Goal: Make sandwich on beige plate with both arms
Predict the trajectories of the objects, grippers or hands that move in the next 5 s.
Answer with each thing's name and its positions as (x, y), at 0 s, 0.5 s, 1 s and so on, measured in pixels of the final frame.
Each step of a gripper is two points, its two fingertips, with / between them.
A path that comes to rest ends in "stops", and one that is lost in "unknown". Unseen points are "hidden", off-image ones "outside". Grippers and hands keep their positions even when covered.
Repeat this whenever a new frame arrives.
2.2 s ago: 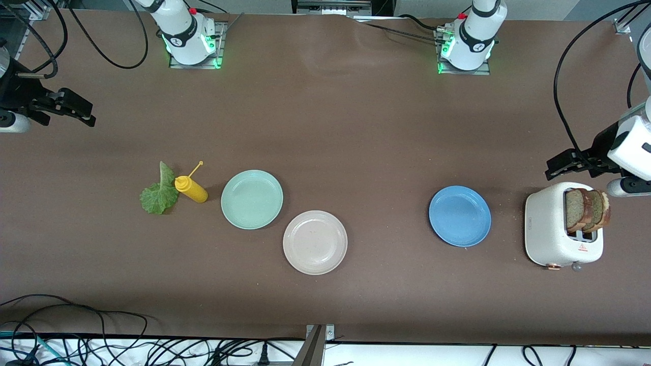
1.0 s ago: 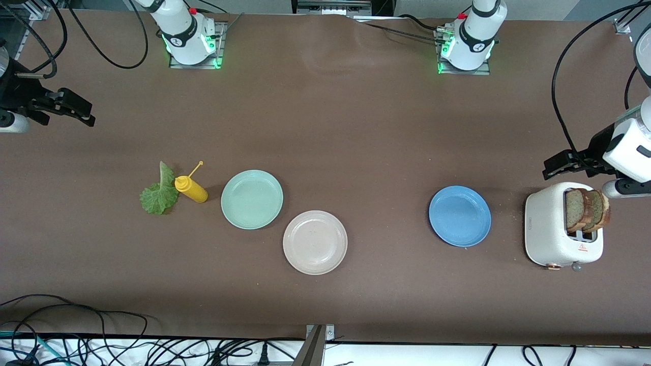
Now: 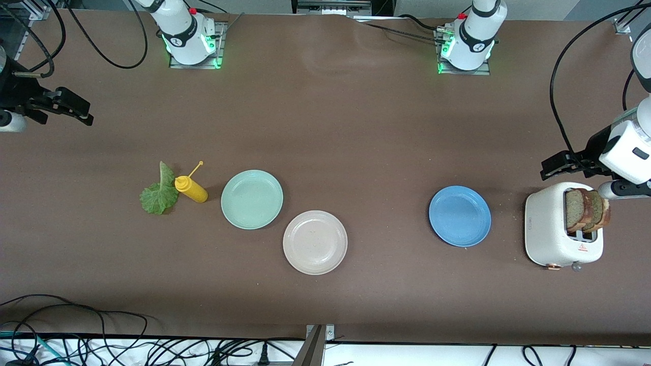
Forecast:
robot's left gripper: (543, 176)/(583, 174) (541, 175)/(581, 173) (542, 175)/(581, 173) (544, 176)/(583, 173) (544, 176)/(583, 174) (546, 176)/(585, 173) (562, 175)/(602, 173) (573, 176)/(612, 177) (578, 178)/(616, 181) (574, 189)/(612, 194) (568, 191)/(604, 196)

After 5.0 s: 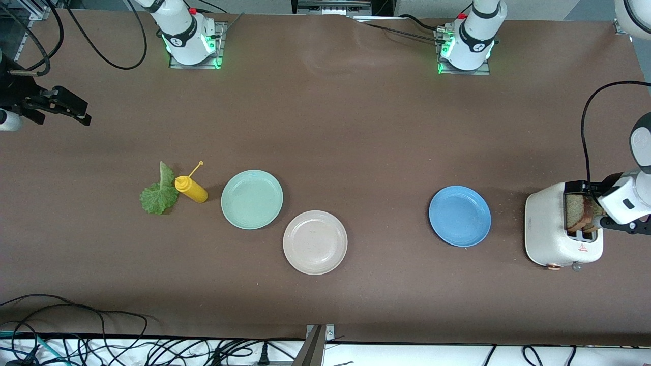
bread slice: (578, 210) (578, 210) (578, 211) (586, 214) (590, 215) (548, 210) (440, 212) (359, 227) (319, 236) (308, 242) (310, 246)
robot's left gripper: (567, 191)/(603, 196) (561, 194)/(596, 200) (571, 200)/(581, 202) (591, 208)/(595, 209) (625, 207)/(629, 207) (557, 199)/(560, 198) (444, 197)/(446, 196) (341, 221)/(343, 220) (312, 229)/(314, 228) (307, 232)/(309, 230) (306, 234)/(310, 231)

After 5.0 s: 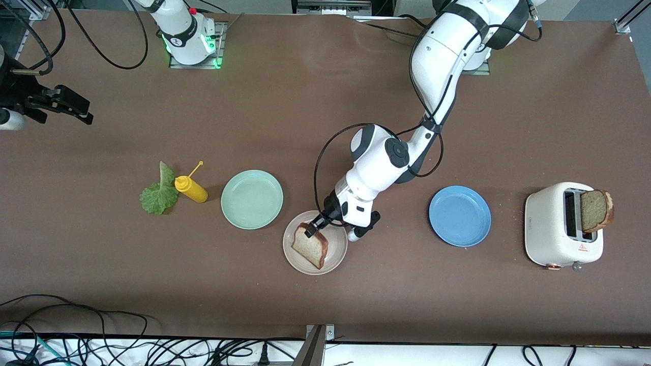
green lettuce leaf: (160, 192) (160, 192) (160, 192) (160, 192) (160, 192) (160, 192) (160, 192) (160, 192) (159, 193) (155, 196) (146, 197)
robot's left gripper: (306, 234)/(311, 230) (302, 235)/(319, 222) (306, 222)/(327, 209) (344, 228)/(369, 213) (421, 214)/(451, 201) (523, 180)/(558, 171) (543, 178)/(583, 173) stops
robot's right gripper: (46, 119)/(89, 120) (46, 119)/(89, 120) (46, 119)/(89, 120) (46, 119)/(89, 120) (49, 120)/(91, 121) (86, 139)/(122, 140) (110, 151)/(142, 153) (137, 162)/(164, 163) (149, 173)/(172, 174) (160, 177)/(163, 177) (150, 175)/(151, 175)

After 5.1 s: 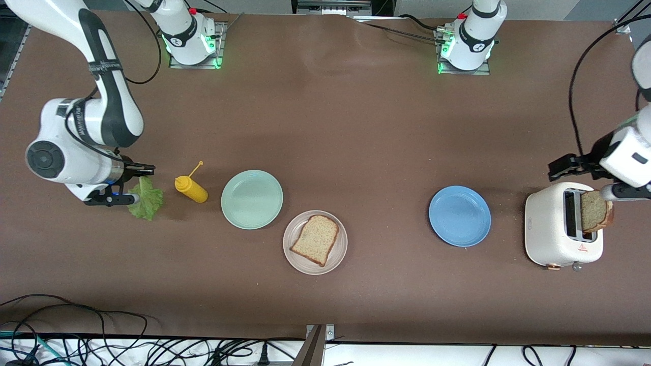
bread slice: (595, 210) (595, 210) (595, 210) (595, 210) (595, 210) (601, 214) (625, 212) (559, 206) (483, 200) (408, 201) (413, 208)
green lettuce leaf: (144, 197) (147, 196) (188, 192) (241, 206) (292, 228) (306, 242) stops
robot's left gripper: (551, 177)/(590, 176) (609, 170)/(650, 173) (607, 181)/(644, 187) (589, 203)/(621, 209) (595, 207)/(608, 209) (611, 211)/(616, 212) (643, 204)/(647, 205) (587, 203)/(590, 202) (494, 192)/(497, 191) (415, 195)/(418, 194) (425, 205)/(428, 204)
robot's right gripper: (145, 173)/(146, 173) (137, 165)/(138, 165) (188, 159)/(189, 159) (247, 173)/(248, 173) (305, 203)/(306, 204) (318, 223)/(321, 224) (303, 210)/(324, 215) (240, 181)/(272, 179) (161, 165)/(190, 152) (131, 175)/(152, 153) (142, 190)/(152, 164)

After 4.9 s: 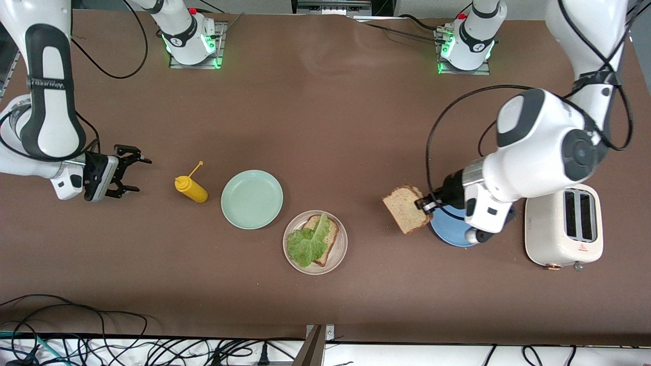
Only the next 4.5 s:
bread slice: (407, 209) (441, 204) (441, 201) stops
yellow mustard bottle: (191, 188) (191, 188) (192, 188) (192, 188) (196, 194) (213, 201) (239, 205) (255, 211) (256, 222) (246, 231)
robot's left gripper: (417, 204)/(419, 202) (452, 198)/(455, 196) (451, 196)/(454, 195) (449, 195)/(452, 194) stops
robot's right gripper: (138, 188)/(149, 162) (168, 195)/(173, 168) (192, 200)/(194, 173) (199, 195)/(199, 182) (199, 199)/(200, 191) (211, 204)/(212, 202) (233, 211)/(235, 209) (241, 218)/(242, 215) (254, 227)/(254, 224) (241, 235)/(242, 233)

